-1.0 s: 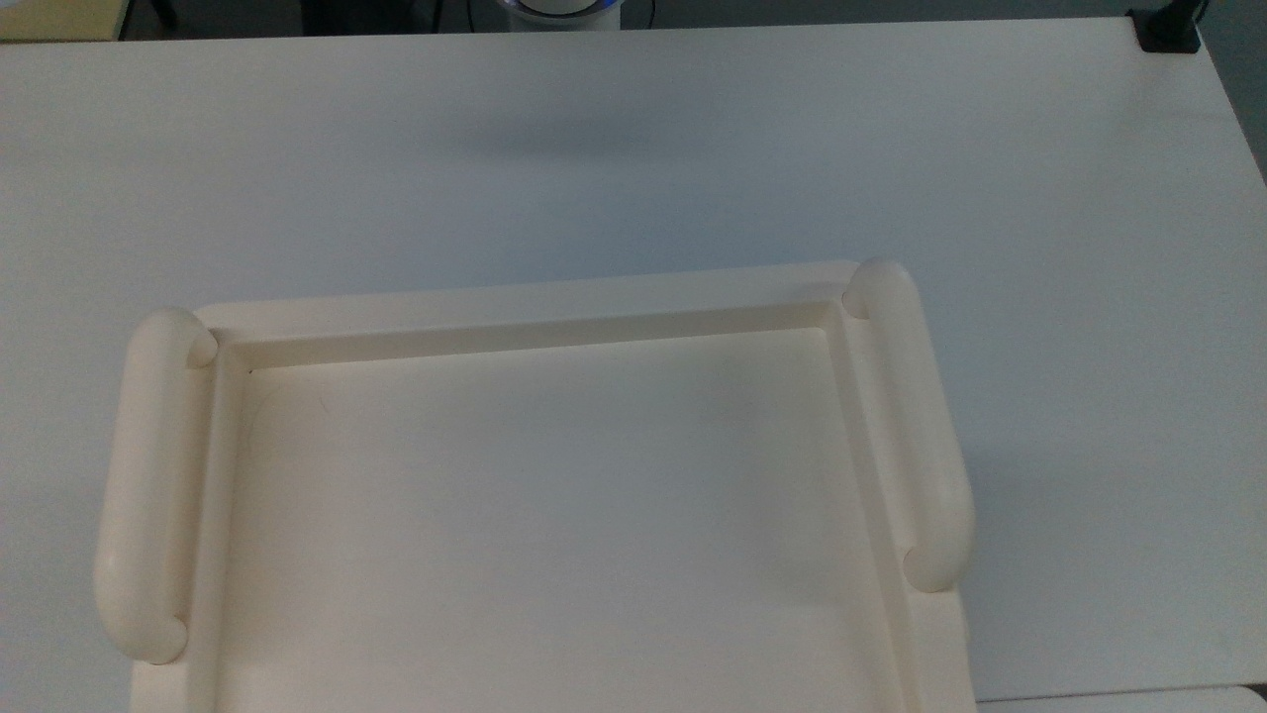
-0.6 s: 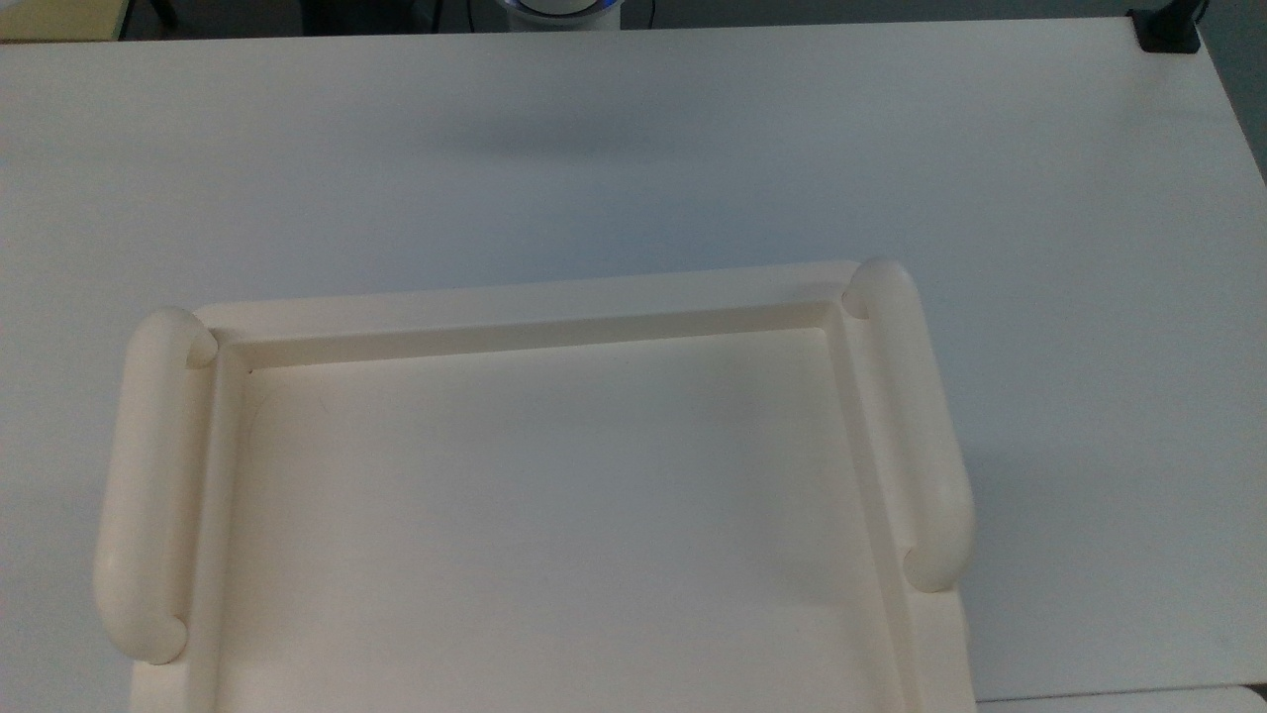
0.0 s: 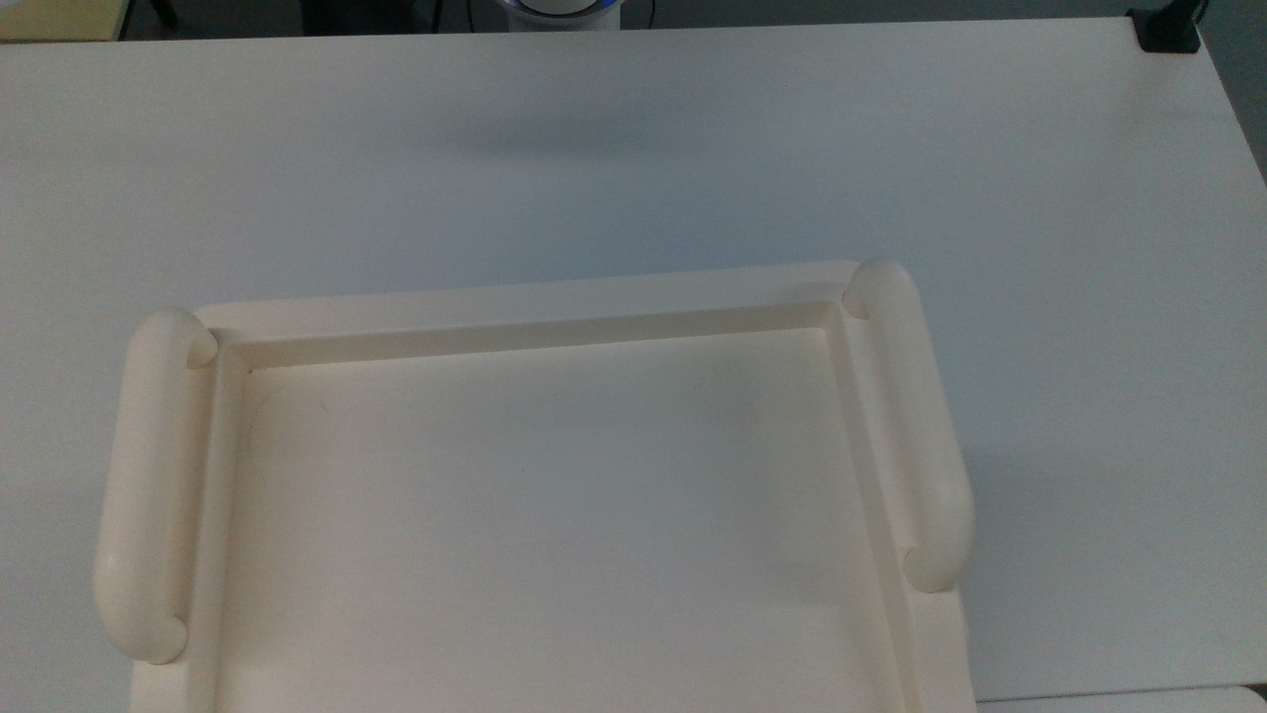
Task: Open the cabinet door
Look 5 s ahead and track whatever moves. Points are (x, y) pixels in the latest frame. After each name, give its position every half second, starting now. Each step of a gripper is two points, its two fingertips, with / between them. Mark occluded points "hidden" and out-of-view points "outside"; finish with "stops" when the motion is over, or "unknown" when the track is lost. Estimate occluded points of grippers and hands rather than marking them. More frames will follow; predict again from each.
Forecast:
gripper: outside outside (358, 40)/(470, 42) (535, 146)/(652, 136) (629, 219)/(751, 207) (656, 317)/(779, 314) (680, 347)/(777, 344) (724, 353)/(773, 352) (728, 355)/(754, 354) (725, 341)/(746, 341) (673, 247)/(712, 248)

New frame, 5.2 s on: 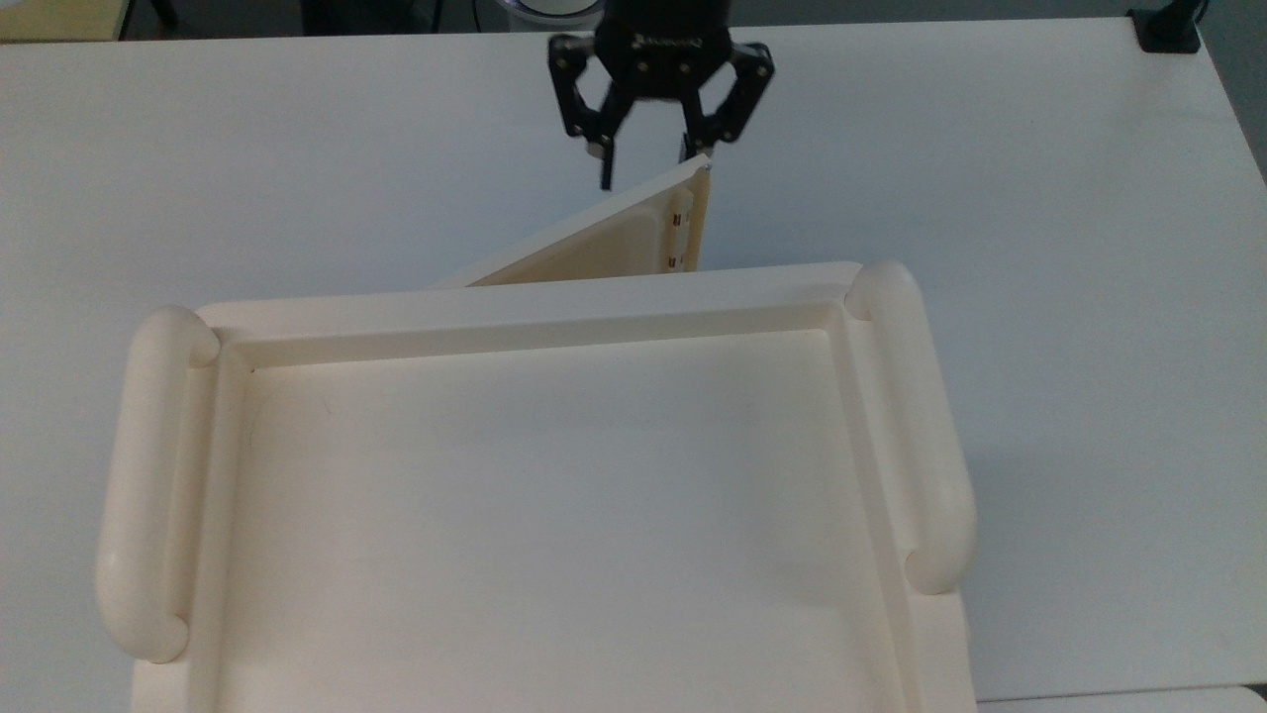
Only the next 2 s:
cream cabinet door: (531, 299) (494, 264) (466, 245) (452, 236) (446, 234)
gripper: (615, 193)/(681, 196) (389, 33)/(508, 46) outside outside outside

